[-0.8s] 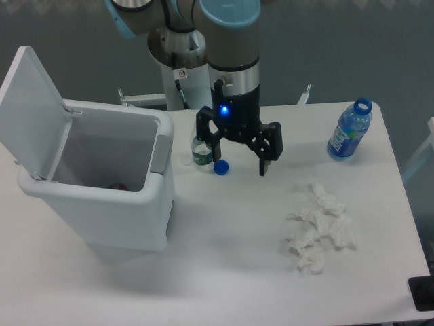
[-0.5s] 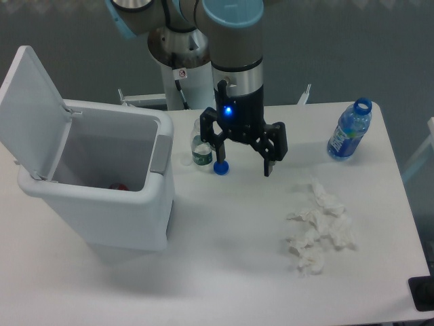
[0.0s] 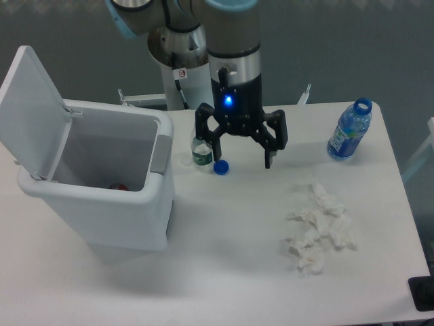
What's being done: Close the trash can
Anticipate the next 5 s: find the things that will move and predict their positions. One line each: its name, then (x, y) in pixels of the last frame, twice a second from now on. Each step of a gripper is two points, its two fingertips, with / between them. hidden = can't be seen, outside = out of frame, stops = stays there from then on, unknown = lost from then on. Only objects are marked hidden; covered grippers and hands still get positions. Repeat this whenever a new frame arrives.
white trash can lid: (32, 113) (32, 113) (32, 113) (32, 113) (32, 113) (32, 113) (32, 113) (32, 113) (32, 113) (41, 115) (59, 120)
gripper: (266, 165)/(219, 159) (246, 141)/(194, 138) (187, 121)/(128, 115) (120, 97)/(55, 84) (59, 65)/outside (2, 47)/outside outside outside outside outside (30, 110)/outside

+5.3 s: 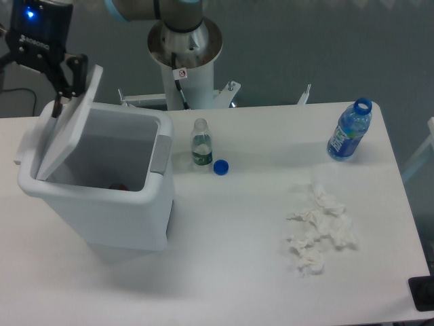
white trash can lid: (69, 124) (81, 132) (89, 138) (91, 141) (93, 144) (95, 146) stops
gripper: (54, 114)/outside (89, 124)/(32, 109) (110, 133)/(55, 118) (121, 142)/(68, 128) (128, 150)/(76, 137) (130, 154)/(79, 140) (132, 160)/(81, 147) (134, 160)/(84, 148) (136, 162)/(86, 150) (136, 152)/(84, 140) (200, 147)/(149, 138)

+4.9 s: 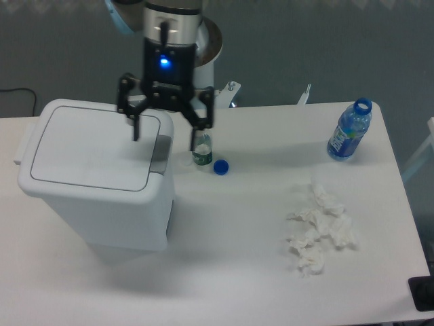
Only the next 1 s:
gripper: (192, 146)/(140, 138) (278, 139)/(229, 133) (343, 131)/(300, 120)

